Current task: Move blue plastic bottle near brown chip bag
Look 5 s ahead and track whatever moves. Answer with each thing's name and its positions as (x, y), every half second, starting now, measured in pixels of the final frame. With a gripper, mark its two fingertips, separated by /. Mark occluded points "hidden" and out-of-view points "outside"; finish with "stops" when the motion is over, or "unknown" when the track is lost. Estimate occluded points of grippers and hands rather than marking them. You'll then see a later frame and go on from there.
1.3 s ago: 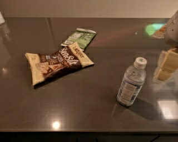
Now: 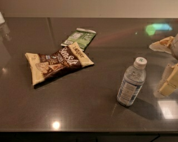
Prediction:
clear plastic bottle with blue label: (132, 83) (132, 83) (132, 83) (129, 76) (127, 69) (121, 57) (114, 50) (106, 47) (100, 47) stops
robot gripper: (150, 47)/(156, 95) (141, 53)/(147, 97) (133, 59)/(138, 99) (131, 60)/(133, 88) (129, 61)/(127, 76) (122, 49)/(121, 62) (115, 43)/(113, 54) (107, 40)/(105, 50) (100, 40)/(99, 49) (99, 40)/(98, 49) (99, 38)/(100, 54)

